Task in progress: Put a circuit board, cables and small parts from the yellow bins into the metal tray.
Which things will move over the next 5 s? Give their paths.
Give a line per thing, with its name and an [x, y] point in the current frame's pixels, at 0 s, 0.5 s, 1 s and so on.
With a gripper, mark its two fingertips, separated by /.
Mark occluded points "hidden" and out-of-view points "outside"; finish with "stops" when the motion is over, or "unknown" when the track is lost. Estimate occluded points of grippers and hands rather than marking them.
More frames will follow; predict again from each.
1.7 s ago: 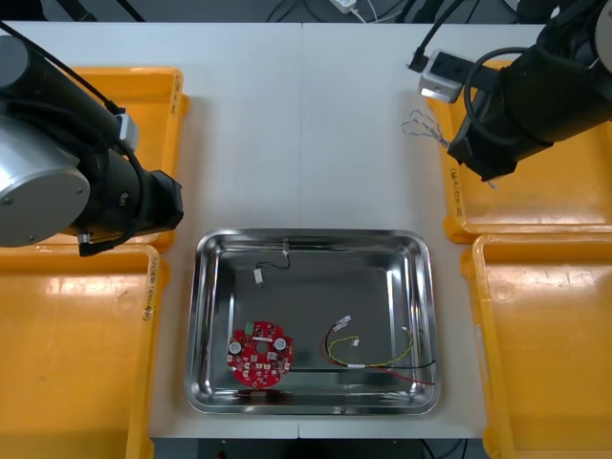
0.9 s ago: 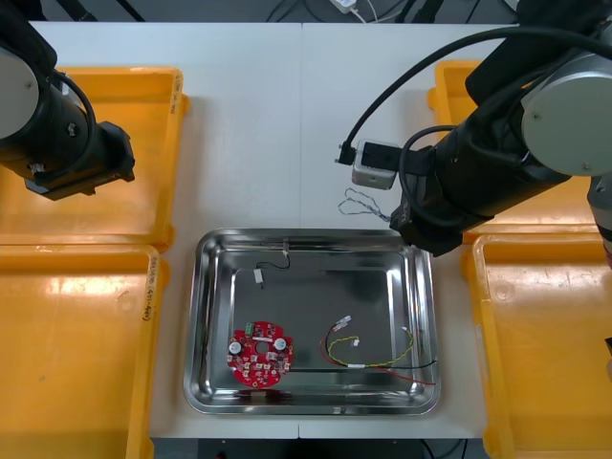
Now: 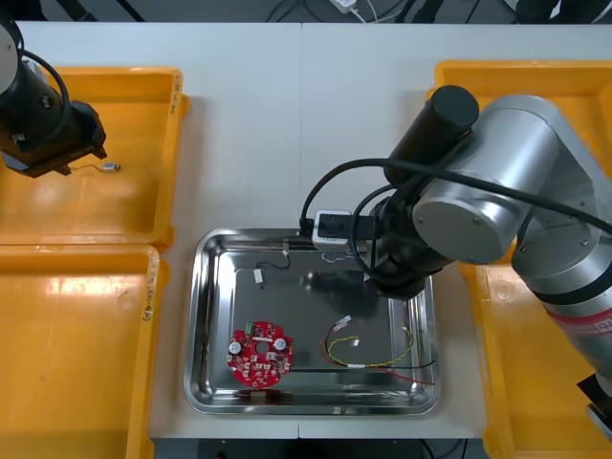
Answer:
robot's left gripper: [102, 155]/[71, 170] [89, 151]/[64, 173] [102, 145]/[82, 169] [104, 156]/[87, 180] [110, 163]/[93, 186] [117, 161]/[102, 182] [114, 170]/[111, 174] [117, 178]/[113, 182] [119, 166]/[113, 170] [149, 162]/[142, 165] [209, 204]/[202, 206]
robot's right gripper: [373, 264]/[373, 263] [366, 260]/[366, 260] [366, 266]/[366, 266] [366, 273]/[366, 273] [365, 281]/[366, 266] [372, 289]/[376, 259] [389, 252]/[396, 221] [445, 187]/[460, 158] [503, 174]/[532, 160] [538, 172]/[574, 171] [565, 189]/[603, 191]

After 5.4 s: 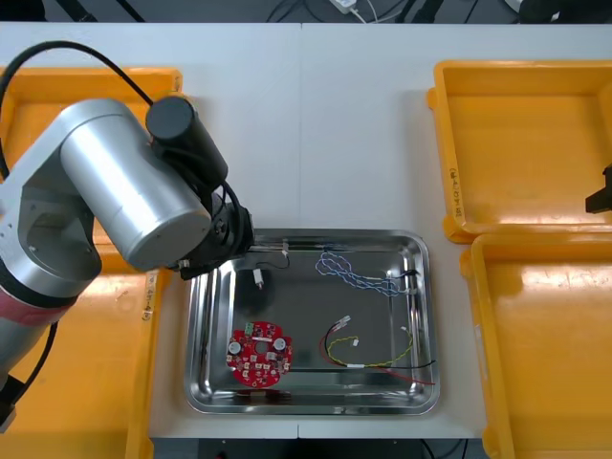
robot's left gripper: [226, 247]/[219, 249] [237, 261]/[230, 263] [250, 259]/[217, 265] [253, 258]/[220, 264] [237, 248]/[204, 256] [180, 228]/[145, 236] [136, 194]/[99, 200] [81, 195]/[43, 199] [39, 221]/outside [22, 230]/outside [23, 230]/outside
robot's right gripper: [587, 208]/outside [586, 209]/outside [583, 209]/outside [586, 211]/outside [593, 218]/outside stops

